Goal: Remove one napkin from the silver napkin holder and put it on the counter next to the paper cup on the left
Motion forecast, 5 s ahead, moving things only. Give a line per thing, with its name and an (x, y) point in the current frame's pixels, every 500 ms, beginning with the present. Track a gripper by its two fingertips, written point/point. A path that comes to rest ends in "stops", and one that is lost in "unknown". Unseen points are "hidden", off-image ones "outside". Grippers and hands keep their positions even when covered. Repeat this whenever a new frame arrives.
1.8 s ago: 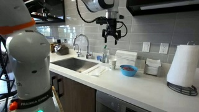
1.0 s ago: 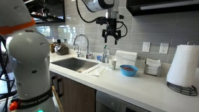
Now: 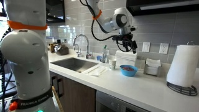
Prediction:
gripper: (136, 54)/(129, 52) (141, 54)/(136, 52) (146, 56)/(142, 54) (146, 56)/(142, 54) (147, 58)/(143, 55) (149, 60)/(146, 57) (150, 61)/(147, 59) (149, 61)/(148, 60) (149, 61)/(148, 60) (148, 61)/(148, 61) (149, 58)/(149, 58)

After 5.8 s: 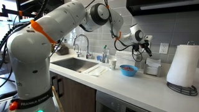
gripper: (151, 56)/(151, 56) (153, 55)/(153, 55) (152, 58)/(151, 57) (148, 60)/(148, 58) (148, 60)/(147, 59) (148, 61)/(147, 60) (148, 62)/(147, 60) (147, 62)/(147, 62) (148, 60)/(148, 60) (150, 57)/(150, 57) (150, 56)/(150, 56)

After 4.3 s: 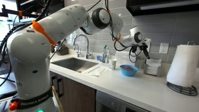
gripper: (149, 58)/(149, 58) (150, 56)/(150, 56) (150, 56)/(150, 56) (149, 59)/(149, 59) (150, 60)/(150, 59) (152, 61)/(151, 58) (151, 64)/(151, 59) (151, 66)/(151, 61) (152, 64)/(152, 59) (153, 62)/(153, 58) (153, 60)/(153, 57)

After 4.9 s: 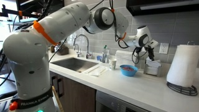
white paper napkin: (153, 63) (153, 61) (152, 58) (149, 56) (139, 56) (125, 55) (110, 54) (106, 54) (104, 53) (102, 53) (103, 56)
gripper: (153, 60)/(153, 57) (153, 59)/(153, 58) (153, 58)/(153, 57) (148, 50)/(148, 50) (143, 50)/(143, 50) (126, 49)/(126, 49) (107, 49)/(107, 49) (105, 49)/(105, 49) (101, 47)/(101, 47) (100, 48)/(100, 48) (100, 51)/(100, 51)

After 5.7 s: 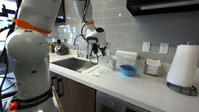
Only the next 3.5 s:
white paper napkin: (105, 60) (105, 62) (105, 60) (105, 63) (104, 65) (104, 67) stops
gripper: (104, 56)/(104, 56) (104, 57)/(104, 57) (104, 55)/(104, 55) (102, 60)/(102, 60) (101, 69)/(101, 68) (106, 68)/(104, 65) (112, 65)/(107, 62) (113, 54)/(107, 53)

